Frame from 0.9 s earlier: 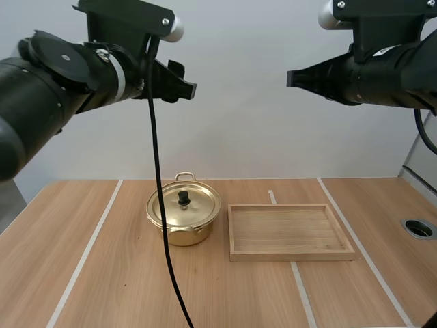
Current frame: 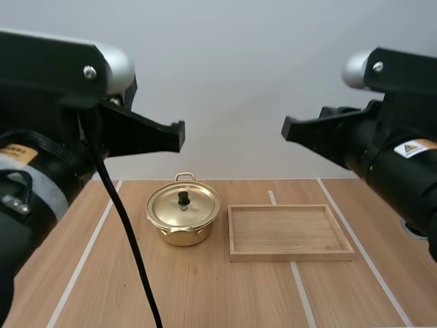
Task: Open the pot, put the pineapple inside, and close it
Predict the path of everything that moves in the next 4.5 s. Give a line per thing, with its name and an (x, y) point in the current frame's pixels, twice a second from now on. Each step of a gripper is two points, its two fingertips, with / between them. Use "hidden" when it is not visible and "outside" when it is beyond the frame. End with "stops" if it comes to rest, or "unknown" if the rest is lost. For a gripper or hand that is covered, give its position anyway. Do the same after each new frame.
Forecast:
left gripper: (181, 136)/(27, 123) (148, 173)/(0, 171) (148, 187)/(0, 188) (148, 186)/(0, 188) (148, 186)/(0, 187) (148, 186)/(0, 187) (148, 186)/(0, 187) (156, 213)/(15, 215) (165, 249)/(37, 248) (168, 263)/(47, 260)
right gripper: (286, 128)/(403, 142) (285, 155)/(403, 167) (281, 168)/(396, 182) (280, 209)/(393, 218) (278, 249)/(391, 254) (276, 266)/(388, 271) stops

